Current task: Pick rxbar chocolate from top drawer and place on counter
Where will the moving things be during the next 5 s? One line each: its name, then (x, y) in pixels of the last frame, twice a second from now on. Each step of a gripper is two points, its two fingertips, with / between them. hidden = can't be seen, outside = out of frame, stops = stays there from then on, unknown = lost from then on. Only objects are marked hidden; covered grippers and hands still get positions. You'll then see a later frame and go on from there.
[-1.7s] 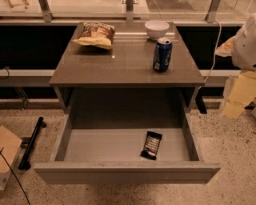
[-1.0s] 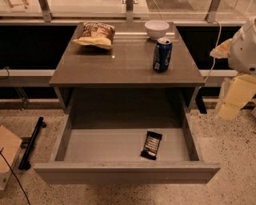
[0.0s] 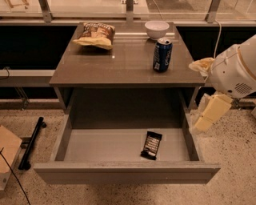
robot gripper with yellow fingers: (189, 66)/(194, 132) (185, 68)/(186, 132) (174, 74)/(172, 133) (167, 86)/(162, 138) (163, 91)/(157, 141) (162, 95)/(155, 144) (160, 102)/(153, 149) (158, 110)/(150, 154) (156, 114)/(148, 157) (154, 120)/(147, 160) (152, 126)/(147, 161)

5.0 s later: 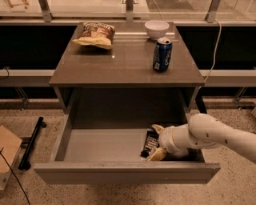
black chocolate rxbar: (152, 145) (152, 145) (151, 146) (151, 146) (151, 146) (151, 139) (153, 123) (153, 99) (143, 80) (129, 69) (119, 66)
robot gripper with yellow fingers: (152, 126)/(147, 161) (151, 126)/(145, 160) (150, 128)/(143, 158) (148, 131)/(142, 154) (147, 133)/(142, 152) (146, 127)/(142, 146) (146, 109)/(144, 129) (145, 84)/(143, 106) (137, 65)/(133, 87) (125, 54)/(118, 75) (117, 52)/(109, 70)

